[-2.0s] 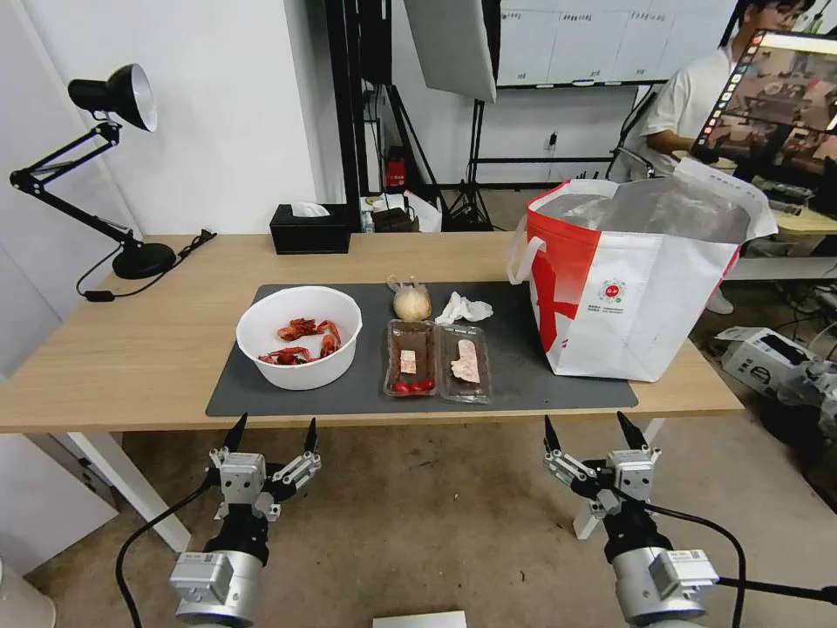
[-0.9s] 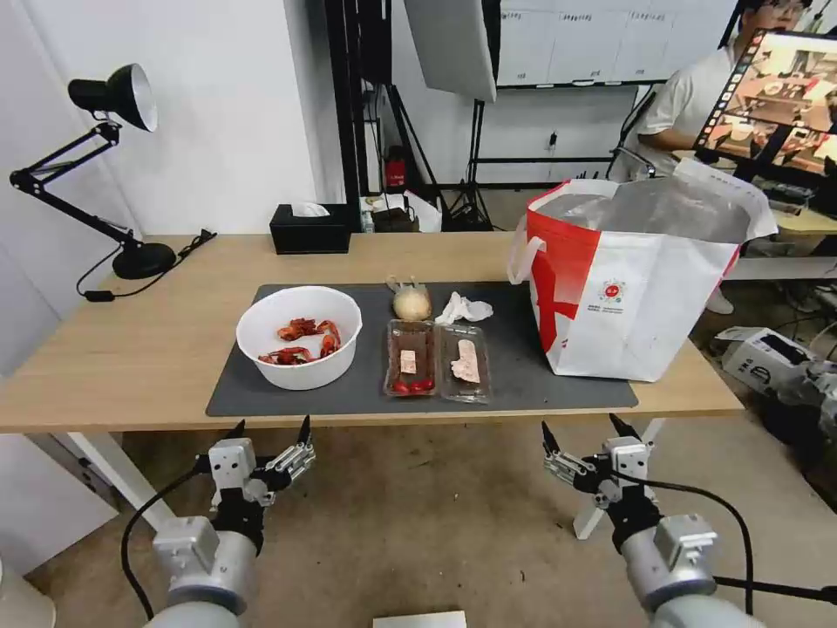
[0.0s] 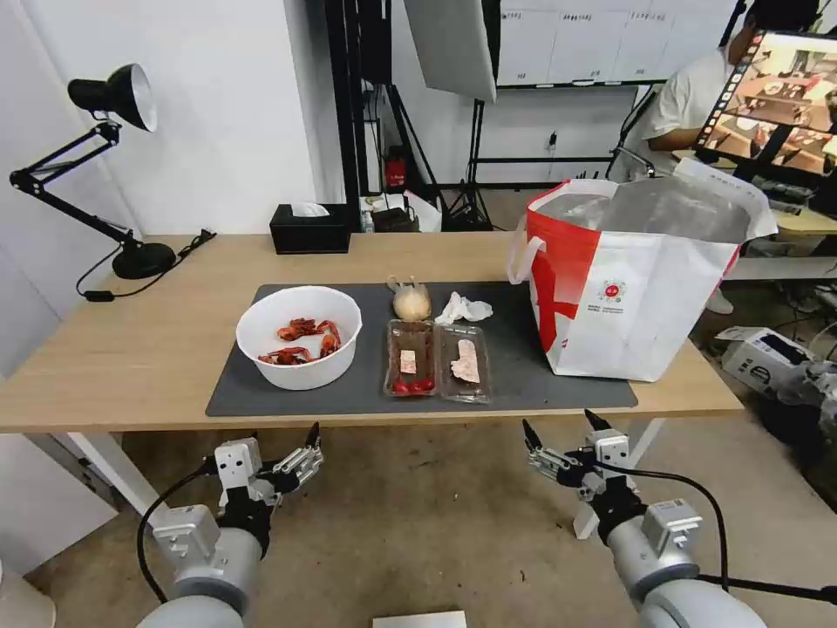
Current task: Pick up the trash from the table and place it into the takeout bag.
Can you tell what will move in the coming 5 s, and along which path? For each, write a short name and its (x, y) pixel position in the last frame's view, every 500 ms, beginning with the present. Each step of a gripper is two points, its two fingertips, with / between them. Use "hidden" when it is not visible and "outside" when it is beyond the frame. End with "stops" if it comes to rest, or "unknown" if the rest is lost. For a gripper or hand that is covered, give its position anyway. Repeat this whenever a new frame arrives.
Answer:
clear plastic clamshell food box: (438, 361) (438, 361) (438, 361) (438, 361) (438, 361) (438, 361) (437, 359) (432, 354) (421, 352) (413, 355) (413, 355)
left gripper: (255, 430)/(316, 421) (258, 407)/(319, 403) (252, 402)/(315, 400) (246, 413)/(309, 411) (246, 420)/(308, 417) (246, 423)/(307, 419) (244, 423)/(305, 419) (241, 424)/(302, 419) (237, 425)/(299, 419) (232, 426)/(294, 418) (230, 422)/(293, 416)
right gripper: (523, 419)/(585, 408) (504, 394)/(560, 395) (463, 365)/(506, 399) (455, 358)/(484, 399) (449, 358)/(475, 397) (445, 357)/(469, 394) (451, 345)/(473, 382) (455, 319)/(476, 358) (430, 311)/(453, 346) (399, 323)/(425, 354) (396, 320)/(422, 342)

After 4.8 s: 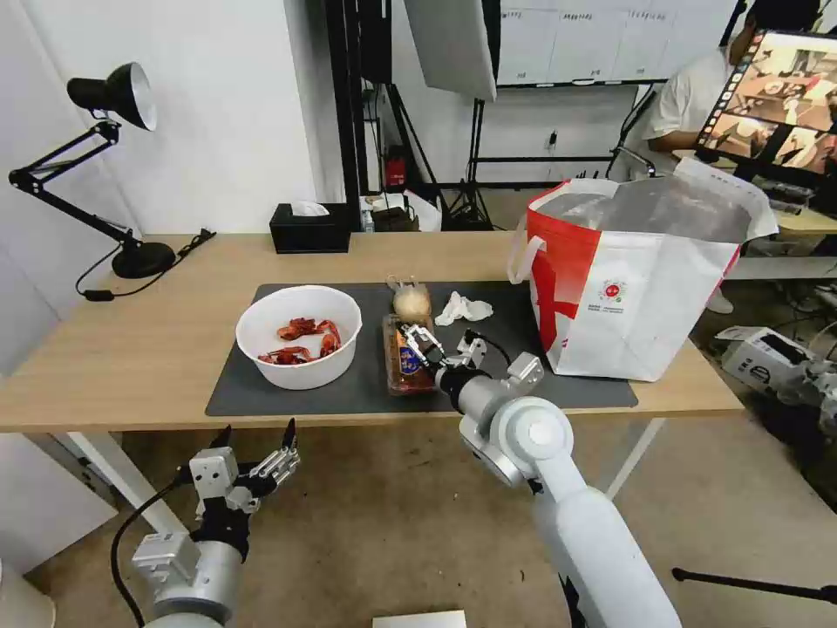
left gripper: (230, 424)/(293, 417) (229, 419)/(292, 413) (228, 415)/(291, 408) (230, 409)/(293, 403) (236, 402)/(298, 398) (257, 403)/(316, 403) (288, 395)/(341, 396) (323, 386)/(362, 375) (331, 387)/(367, 374) (340, 383)/(372, 367) (356, 380)/(387, 367)
right gripper: (398, 324)/(422, 355) (394, 312)/(422, 323) (390, 300)/(422, 292) (388, 292)/(418, 272) (393, 305)/(412, 299) (401, 314)/(415, 312) stops

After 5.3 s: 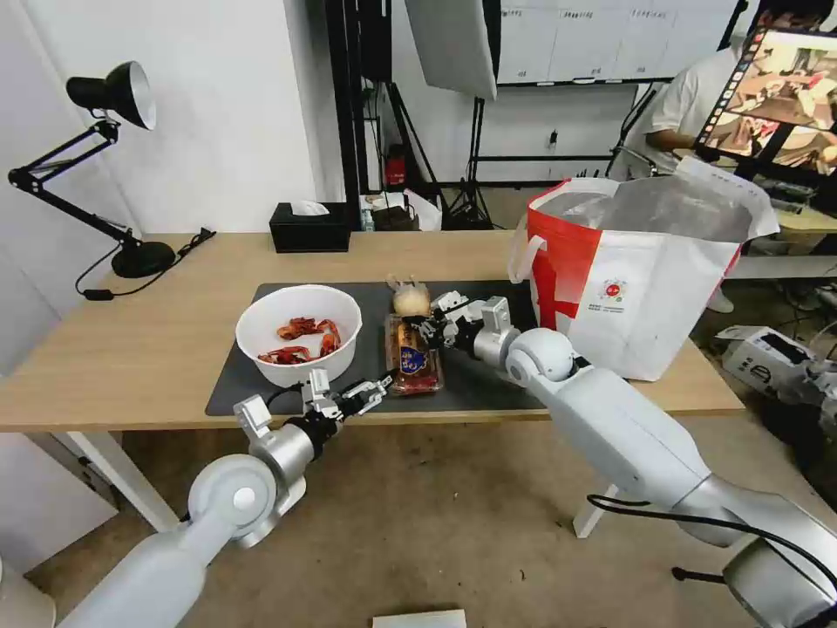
clear plastic clamshell food box: (413, 355) (413, 355) (414, 354) (417, 353) (416, 353) (408, 337) (398, 271) (416, 203) (533, 136) (605, 130) (615, 154)
left gripper: (366, 379)/(398, 369) (383, 376)/(413, 364) (397, 373)/(426, 359) (401, 372)/(428, 358) (399, 373)/(416, 361) (392, 359)/(403, 349) (381, 298)/(392, 287) (397, 235)/(408, 223) (514, 177)/(521, 165) (588, 173)/(586, 159) (596, 188)/(594, 174)
right gripper: (402, 318)/(413, 317) (404, 318)/(416, 317) (407, 318)/(419, 317) (409, 319)/(421, 316) (412, 318)/(424, 316) (424, 322)/(436, 320) (471, 338)/(484, 336) (513, 363)/(529, 359) (526, 414)/(560, 397) (518, 426)/(573, 401) (511, 428)/(566, 403)

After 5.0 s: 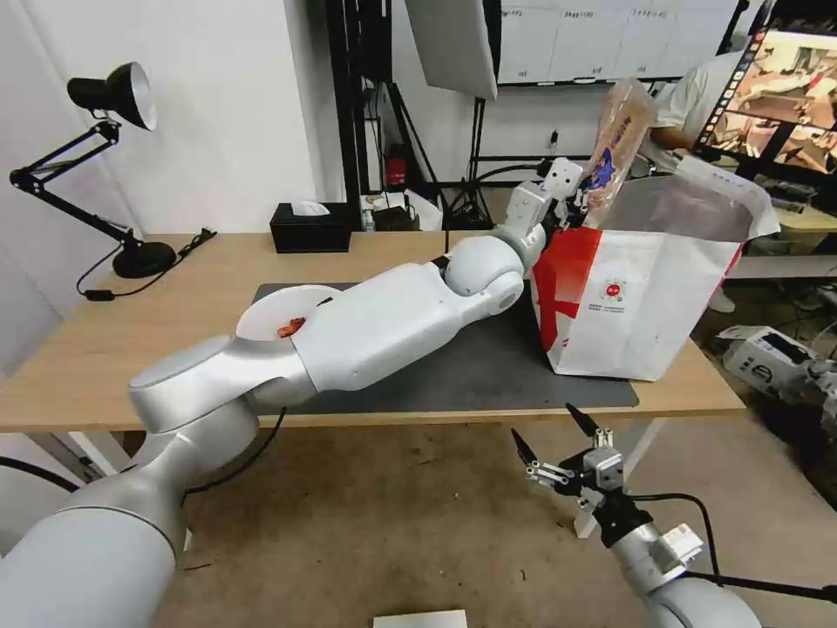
left gripper: (596, 188)/(594, 174) (567, 188)/(586, 185) (538, 188)/(579, 196) (482, 199)/(537, 214) (399, 235)/(455, 252) (336, 294)/(392, 310) (274, 370)/(331, 379) (246, 403)/(305, 410) (245, 416)/(301, 423) (247, 412)/(303, 419) (245, 408)/(301, 415)
right gripper: (511, 428)/(566, 403) (514, 423)/(569, 399) (516, 418)/(572, 395) (520, 411)/(577, 390) (522, 403)/(581, 386) (521, 405)/(581, 388) (522, 415)/(582, 401) (526, 423)/(586, 410) (528, 428)/(587, 415) (510, 412)/(565, 396) (454, 344)/(505, 327)

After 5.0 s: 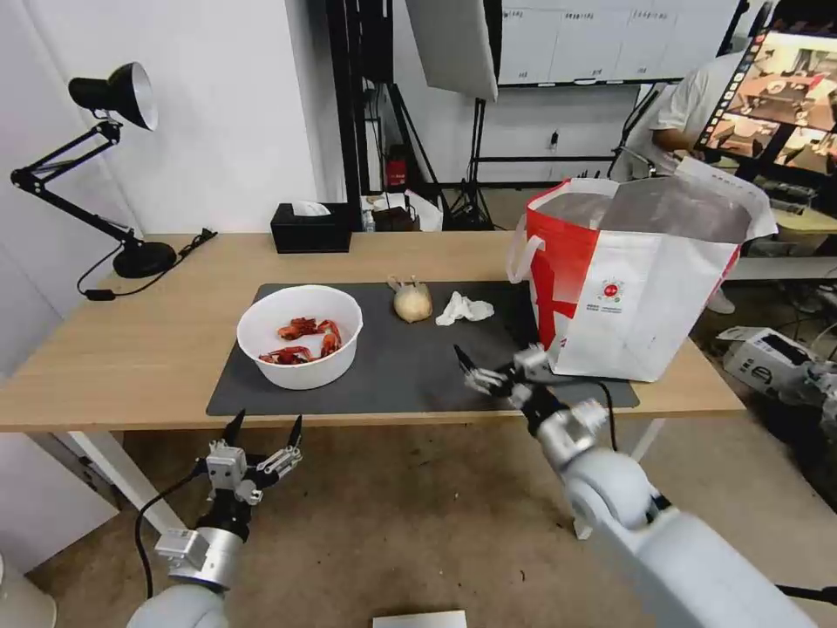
crumpled white tissue: (463, 309) (463, 309) (463, 309) (463, 309) (463, 309) (463, 309) (465, 305) (469, 299) (472, 293) (486, 253) (507, 191)
left gripper: (245, 408)/(301, 415) (244, 409)/(302, 414) (249, 406)/(305, 412) (251, 407)/(306, 413) (250, 406)/(306, 413) (250, 406)/(305, 412) (252, 406)/(307, 413) (257, 408)/(312, 414) (261, 409)/(316, 416) stops
right gripper: (454, 344)/(505, 327) (440, 322)/(488, 310) (450, 299)/(489, 291) (441, 299)/(476, 290) (441, 304)/(476, 294) (442, 308)/(475, 297) (448, 305)/(475, 296) (457, 299)/(475, 293) (466, 293)/(476, 289) (484, 258)/(491, 255) (509, 203)/(515, 200)

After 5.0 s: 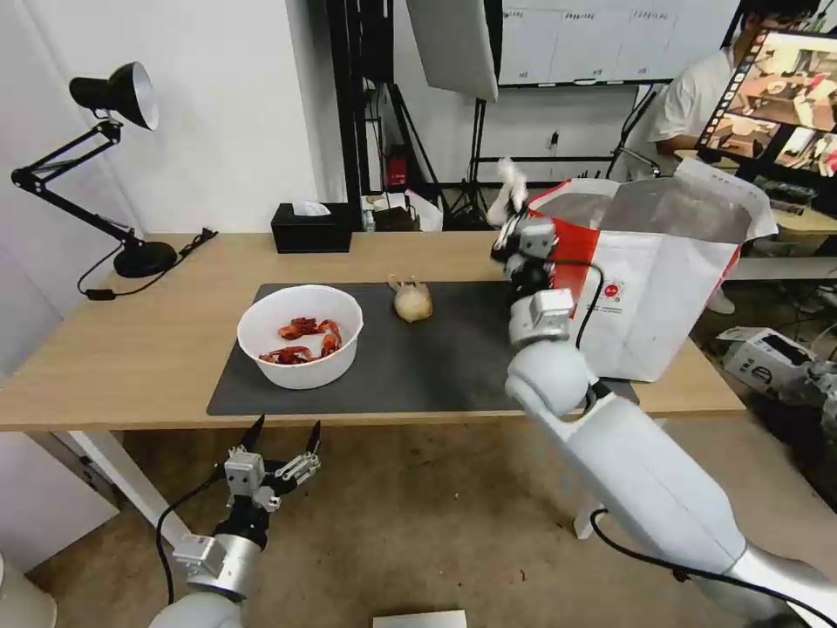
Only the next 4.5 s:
crumpled white tissue: (507, 191) (583, 166) hidden hidden hidden hidden hidden hidden hidden hidden
right gripper: (509, 203)/(515, 200) (584, 173)/(592, 172) (590, 169)/(618, 170) (570, 203)/(612, 202) (543, 258)/(591, 252) (517, 313)/(571, 303) (502, 362)/(558, 348) (495, 406)/(550, 389) (490, 434)/(545, 414) (489, 436)/(544, 416)

